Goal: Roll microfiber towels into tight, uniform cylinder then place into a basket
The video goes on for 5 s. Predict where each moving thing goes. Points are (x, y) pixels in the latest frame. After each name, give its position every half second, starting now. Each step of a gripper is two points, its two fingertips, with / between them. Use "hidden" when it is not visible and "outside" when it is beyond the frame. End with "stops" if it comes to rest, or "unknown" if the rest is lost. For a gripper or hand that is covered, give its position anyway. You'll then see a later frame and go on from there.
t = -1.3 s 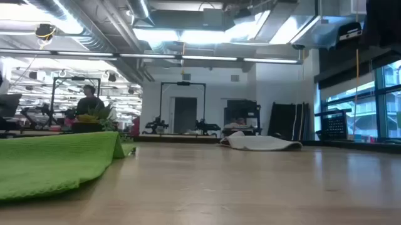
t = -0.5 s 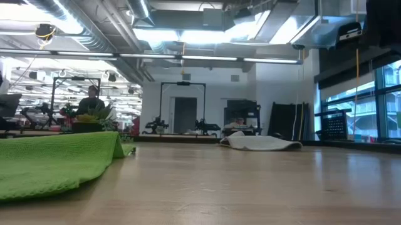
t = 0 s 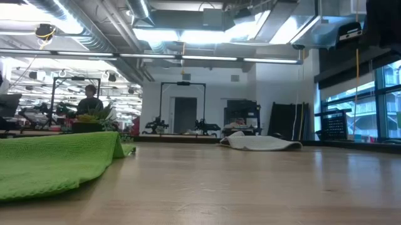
white microfiber towel: (260, 142) (260, 142) (260, 142) (260, 142) (260, 142) (260, 142) (260, 142) (260, 142) (260, 142) (260, 142) (253, 130)
robot's right gripper: outside/(370, 0) outside/(370, 0) (359, 1)/(355, 3) (320, 22)/(320, 23) (321, 6)/(320, 7) (307, 15)/(307, 15) (279, 39)/(279, 39) (258, 75)/(257, 78) (252, 140)/(251, 140) (244, 150)/(245, 149) (247, 149)/(247, 149)

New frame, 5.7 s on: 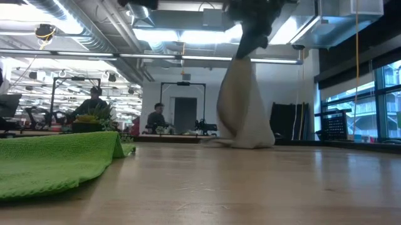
white microfiber towel: (242, 112) (243, 108) (244, 108) (244, 108) (244, 108) (243, 107) (232, 100) (224, 106) (224, 123) (224, 141) (231, 146)
robot's left gripper: (158, 10)/(158, 7) (184, 62)/(186, 61) (202, 111)/(204, 111) (205, 135)/(207, 136) (197, 142)/(199, 143) (196, 145)/(196, 145) (177, 84)/(177, 84) (152, 66)/(152, 66) (131, 83)/(131, 83) (117, 114)/(117, 114) (117, 115)/(117, 115)
robot's right gripper: (237, 58)/(237, 58) (240, 49)/(240, 49) (243, 52)/(243, 52) (243, 52)/(243, 52) (243, 52)/(243, 52) (245, 52)/(245, 52) (272, 39)/(272, 39) (291, 65)/(291, 65) (308, 99)/(308, 99) (313, 116)/(313, 118) (287, 93)/(287, 101)

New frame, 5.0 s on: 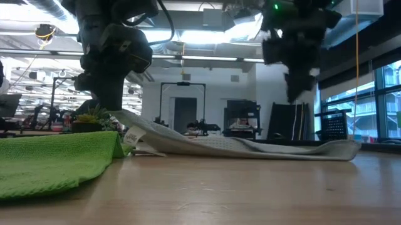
robot's left gripper: (117, 115)/(117, 115) (118, 114)/(118, 114) (121, 113)/(121, 113) (122, 113)/(122, 113) (122, 113)/(122, 113) (123, 113)/(123, 113) (124, 114)/(124, 114) (125, 114)/(125, 114) (126, 114)/(126, 114) (126, 114)/(126, 114) (131, 109)/(131, 109)
robot's right gripper: (287, 93)/(287, 101) (225, 104)/(222, 105) (214, 139)/(212, 136) (217, 143)/(217, 138) (229, 141)/(229, 141) (253, 130)/(253, 130) (272, 137)/(273, 136) (311, 115)/(315, 117) (334, 138)/(338, 141) (342, 155)/(348, 159) (341, 156)/(341, 156)

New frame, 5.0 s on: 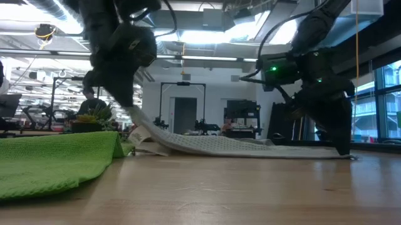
white microfiber towel: (224, 146) (219, 120) (213, 98) (207, 77) (204, 82) (188, 89) (171, 96) (178, 108) (195, 126) (209, 132) (212, 135)
robot's left gripper: (131, 109)/(131, 109) (147, 55)/(147, 55) (148, 15)/(148, 15) (150, 5)/(150, 5) (147, 11)/(147, 11) (145, 3)/(145, 3) outside (174, 26)/(174, 26) (180, 74)/(180, 74) (201, 96)/(201, 96) (201, 97)/(208, 93)
robot's right gripper: (341, 156)/(341, 156) (285, 100)/(285, 100) (269, 45)/(269, 45) (269, 31)/(269, 31) (271, 35)/(271, 35) (258, 40)/(258, 40) (218, 46)/(218, 46) (252, 70)/(252, 70) (286, 104)/(286, 104) (310, 121)/(310, 121) (314, 123)/(311, 124)

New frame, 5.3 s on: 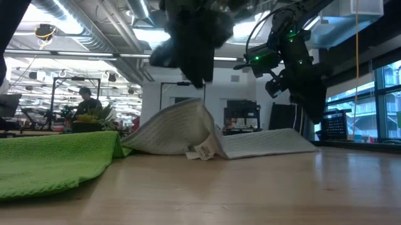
white microfiber towel: (212, 136) (216, 144) (216, 144) (221, 147) (238, 154) stops
robot's left gripper: (199, 85)/(206, 79) (189, 69)/(194, 67) (168, 120)/(171, 120) (137, 152)/(138, 153) (152, 156)/(152, 156) (163, 102)/(164, 100) (119, 98)/(120, 94) (95, 134)/(92, 135) (99, 145)/(97, 146) (111, 143)/(111, 142) (124, 125)/(124, 125)
robot's right gripper: (320, 121)/(317, 123) (299, 128)/(297, 131) (308, 150)/(309, 152) (295, 148)/(299, 149) (279, 145)/(283, 145) (274, 101)/(274, 103) (286, 78)/(282, 83) (285, 70)/(280, 76) (284, 65)/(278, 72) (284, 65)/(278, 72) (294, 63)/(285, 71)

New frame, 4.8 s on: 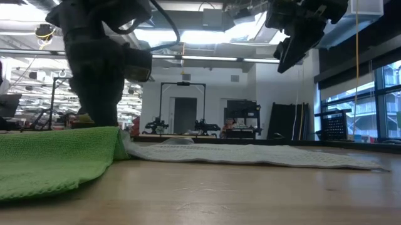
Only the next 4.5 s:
white microfiber towel: (241, 154) (238, 151) (238, 151) (238, 151) (234, 148) (222, 137) (221, 129) (227, 132) (234, 137) (232, 143)
robot's left gripper: (115, 139)/(115, 139) (132, 116)/(132, 116) (128, 117)/(128, 117) (126, 116)/(126, 116) (127, 108)/(127, 108) (117, 100)/(117, 100) (126, 101)/(126, 101) (156, 110)/(156, 110) (171, 126)/(171, 126) (180, 121)/(184, 119)
robot's right gripper: (286, 64)/(280, 71) (318, 86)/(303, 94) (360, 136)/(337, 143) (364, 175)/(344, 176) (345, 167)/(344, 167) (301, 131)/(301, 131) (286, 110)/(286, 110) (281, 111)/(281, 111) (280, 114)/(280, 114) (275, 117)/(276, 116)

